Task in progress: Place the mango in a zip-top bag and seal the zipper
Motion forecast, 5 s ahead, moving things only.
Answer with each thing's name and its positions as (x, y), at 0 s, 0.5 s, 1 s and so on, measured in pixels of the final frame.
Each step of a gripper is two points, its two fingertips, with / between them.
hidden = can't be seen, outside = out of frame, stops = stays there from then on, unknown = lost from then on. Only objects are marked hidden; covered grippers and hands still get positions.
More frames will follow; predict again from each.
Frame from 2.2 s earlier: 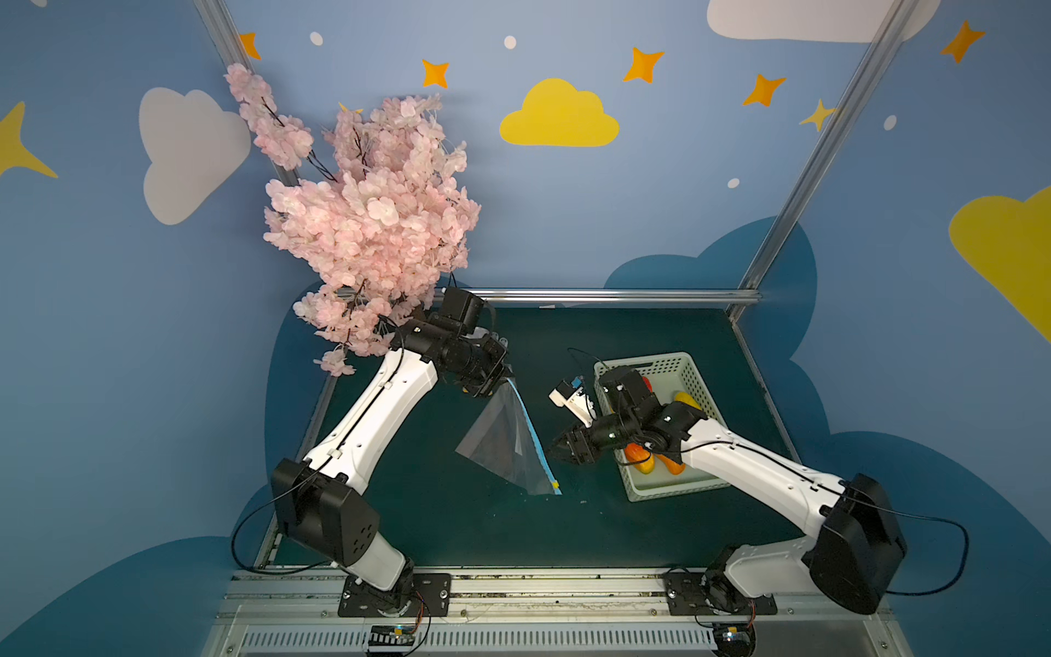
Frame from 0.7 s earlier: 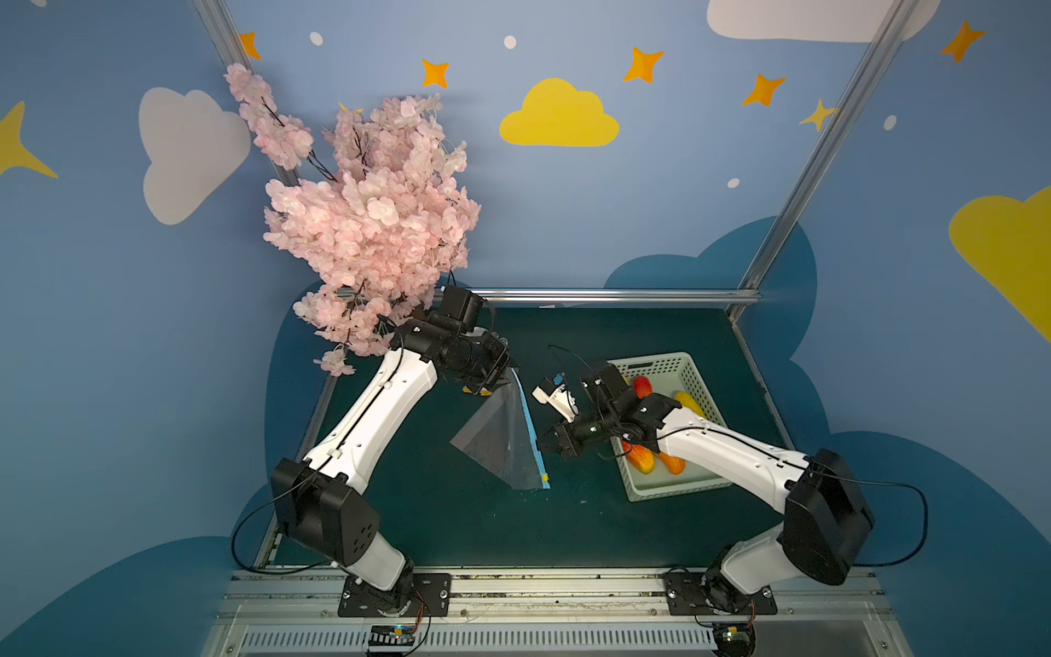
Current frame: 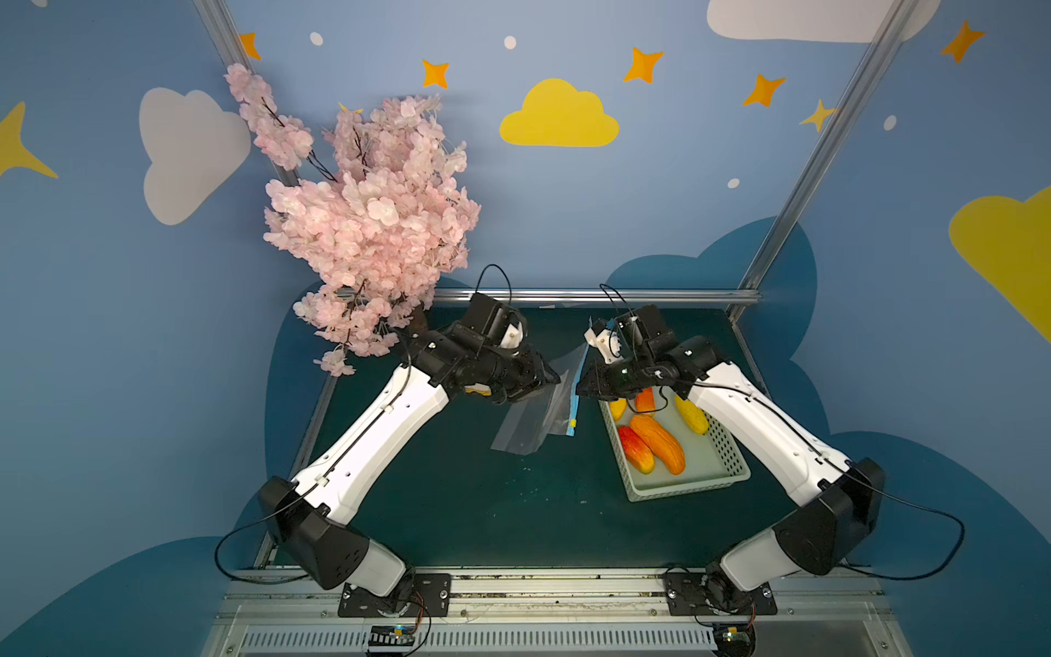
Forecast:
left gripper: (560, 378)/(555, 384) (581, 384)/(577, 393) (573, 388)/(568, 401) (570, 381)/(566, 393) (567, 377)/(563, 384) (564, 374)/(561, 379) (568, 376)/(564, 381) (569, 377)/(566, 382) (571, 378)/(568, 382) (571, 379)/(568, 383) (563, 375)/(559, 380)
right gripper: (576, 386)/(578, 393) (577, 384)/(579, 390) (575, 381)/(576, 386) (573, 385)/(574, 390) (575, 393)/(576, 397) (580, 385)/(585, 392) (579, 371)/(585, 380) (576, 362)/(581, 373) (573, 353)/(577, 366) (573, 358)/(576, 368) (579, 372)/(583, 378)

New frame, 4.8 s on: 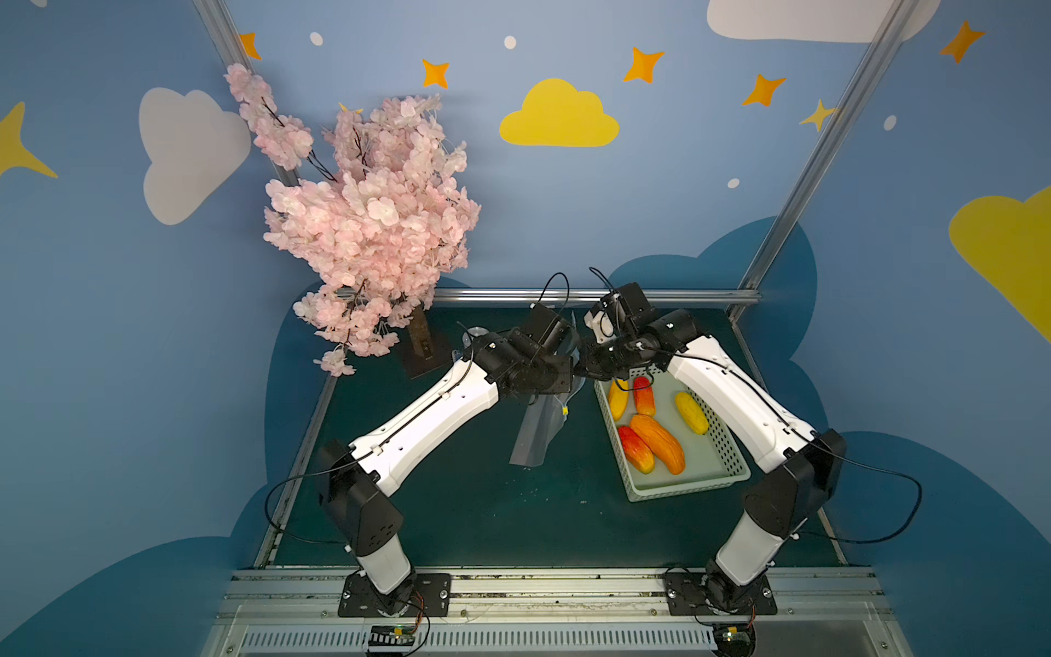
clear zip-top bag: (550, 396) (552, 388) (548, 392) (544, 411) (547, 416) (547, 417) (545, 417) (545, 408) (545, 389) (548, 375) (560, 383)
large orange mango: (657, 443) (657, 443) (657, 443) (657, 443) (657, 441) (657, 431) (657, 384) (603, 340) (582, 349) (566, 365) (552, 406)
left gripper: (571, 379)/(568, 384) (547, 366)/(544, 371) (549, 369)/(546, 374) (577, 390)/(574, 395) (585, 399)/(581, 404) (586, 400)/(582, 405) (581, 397)/(578, 402) (574, 383)/(571, 388) (565, 363)/(561, 368) (560, 348)/(557, 353) (562, 342)/(559, 347)
right gripper: (575, 366)/(578, 373) (588, 381)/(591, 388) (588, 380)/(591, 387) (634, 368)/(641, 386) (651, 413)/(651, 439) (654, 408)/(655, 435) (658, 374)/(656, 397) (601, 345)/(598, 355) (581, 354)/(578, 362) (576, 346)/(574, 357) (646, 330)/(641, 353)

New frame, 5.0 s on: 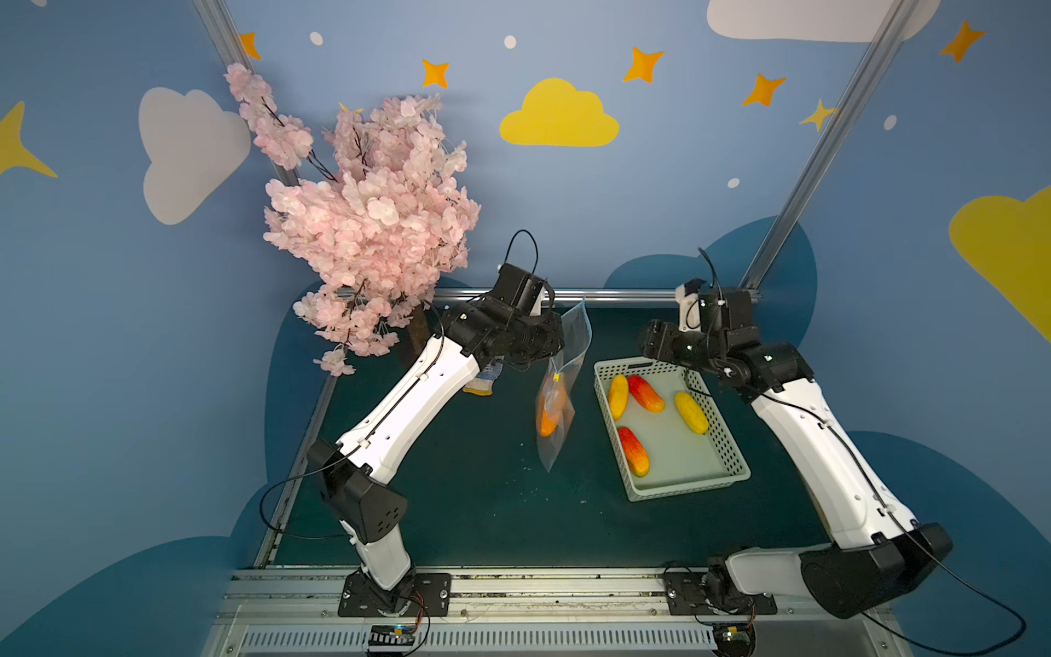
yellow-orange mango: (617, 397) (617, 397) (617, 400) (608, 372) (591, 323) (579, 324) (576, 367) (570, 420) stops
red and orange mango: (645, 394) (645, 394) (642, 395) (642, 394) (644, 392) (645, 391) (645, 391) (645, 391) (645, 384) (640, 348) (606, 332)
right gripper: (647, 328)/(642, 351) (625, 356)/(628, 379) (612, 377)/(627, 399) (599, 362)/(614, 380) (585, 324)/(588, 336) (575, 322)/(573, 333) (592, 343)/(588, 357) (649, 361)/(648, 381) (632, 372)/(642, 389) (634, 344)/(635, 356) (601, 332)/(599, 341)

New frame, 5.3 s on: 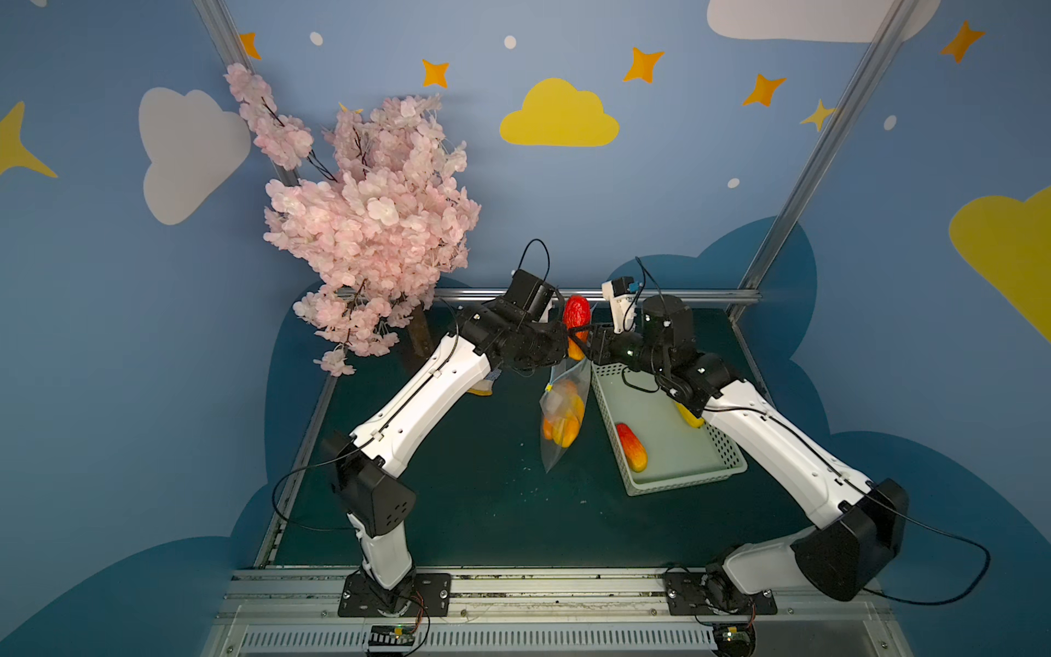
red and orange mango: (576, 327) (567, 381) (563, 402) stops
yellow mango: (688, 407) (688, 407) (688, 407) (689, 407) (674, 398) (669, 393) (667, 389) (667, 391) (603, 329) (573, 324) (568, 391)
right gripper: (571, 328)/(570, 338) (618, 328)/(619, 349) (665, 377)/(663, 400) (668, 394)/(689, 406) (654, 403)/(684, 407) (652, 395)/(681, 400) (654, 383)/(680, 391) (655, 384)/(678, 389) (597, 325)/(602, 333) (568, 320)/(567, 330) (585, 326)/(586, 347)

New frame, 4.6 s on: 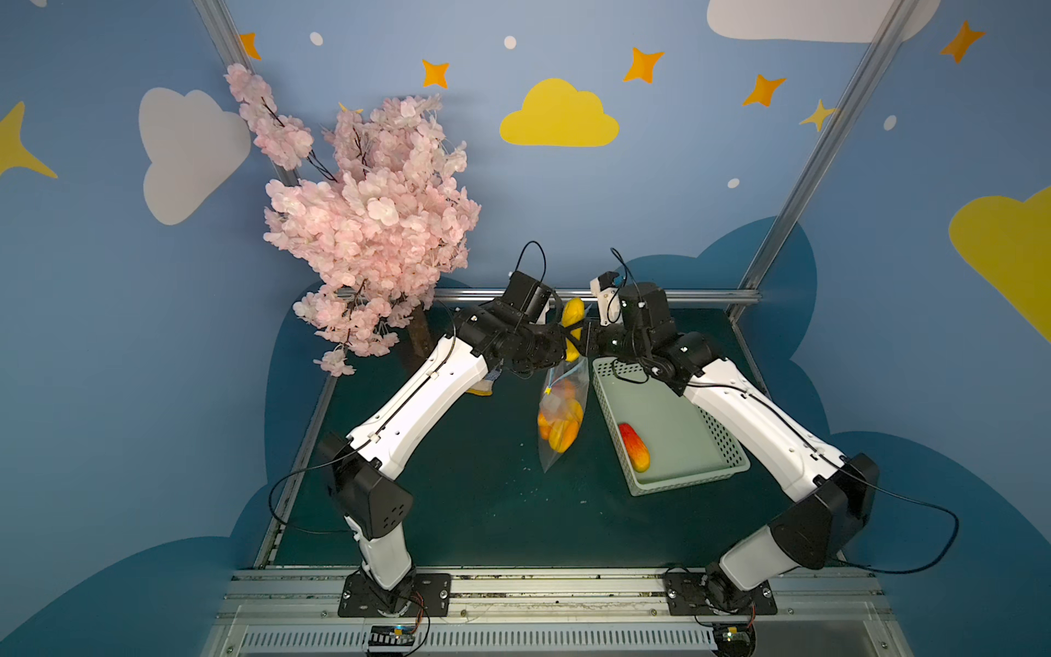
yellow mango: (571, 330) (567, 406) (567, 406) (567, 406) (566, 406) (566, 407) (565, 407) (563, 413) stops
red and orange mango: (634, 447) (634, 447) (634, 447) (636, 447) (629, 427) (605, 379) (581, 330) (571, 387) (571, 392) (567, 388) (554, 389)
left gripper: (563, 350)/(560, 355) (563, 350)/(560, 355) (563, 350)/(560, 355) (563, 350)/(560, 355) (563, 350)/(560, 355) (562, 349)/(559, 354) (562, 348)/(558, 353) (562, 348)/(558, 353) (568, 351)/(564, 356) (576, 341)/(573, 347) (552, 317)/(549, 322)
right gripper: (567, 327)/(565, 337) (590, 325)/(591, 350) (640, 420)/(638, 440) (630, 431)/(647, 441) (619, 418)/(639, 422) (597, 370)/(606, 377) (575, 322)/(574, 331) (596, 317)/(596, 336) (589, 349)/(595, 361) (585, 348)/(588, 357) (568, 351)/(571, 358)

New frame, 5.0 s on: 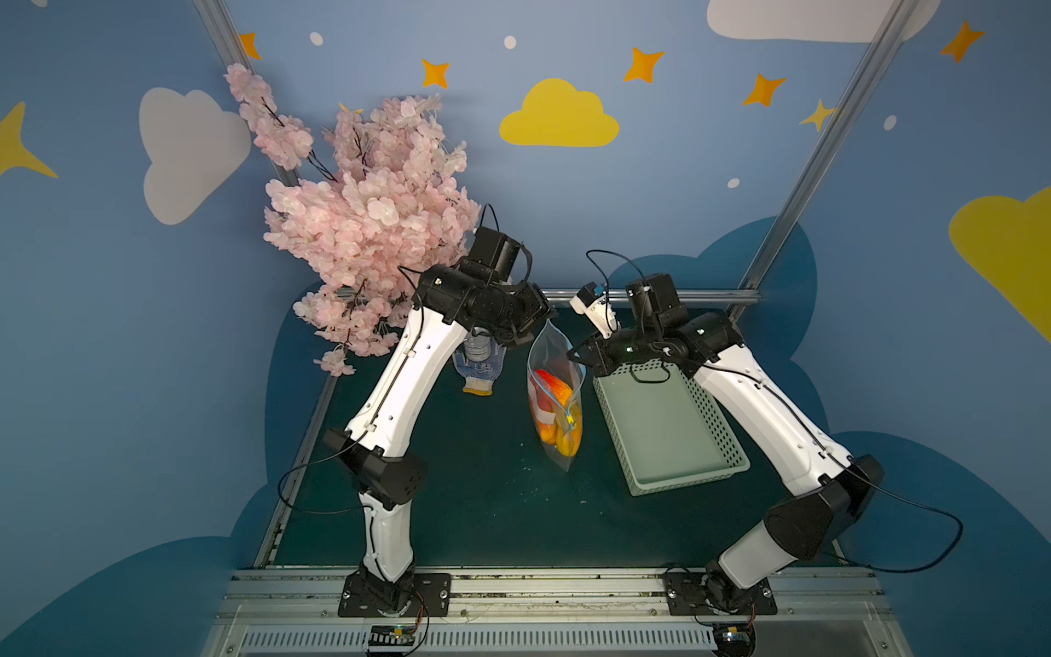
large orange mango: (547, 414) (544, 416) (544, 417) (541, 416) (542, 414) (543, 415) (546, 420) (556, 434) (558, 436) (560, 437) (547, 420)
red and orange mango: (545, 401) (542, 403) (537, 405) (533, 410) (535, 421) (538, 425) (541, 430) (552, 445) (555, 448) (556, 450) (546, 434)
yellow mango: (570, 417) (569, 420) (567, 422) (567, 418) (568, 416) (571, 421) (573, 427) (586, 438) (587, 440) (588, 439) (576, 420)
left gripper: (550, 315)/(547, 320) (544, 330)/(541, 335) (538, 337)/(534, 342) (530, 333)/(527, 338) (529, 332)/(525, 337) (529, 322)/(525, 327) (573, 329)/(560, 351) (600, 341)/(582, 370) (599, 350)/(583, 377) (590, 359)/(579, 377) (567, 347)/(556, 363)
right gripper: (567, 351)/(570, 358) (555, 363)/(560, 369) (577, 376)/(583, 396) (580, 437)/(592, 459) (588, 403)/(593, 411) (588, 386)/(591, 392) (588, 383)/(591, 389) (592, 381)/(596, 386) (588, 381)/(591, 386) (586, 380)/(590, 385) (576, 362)/(579, 367)

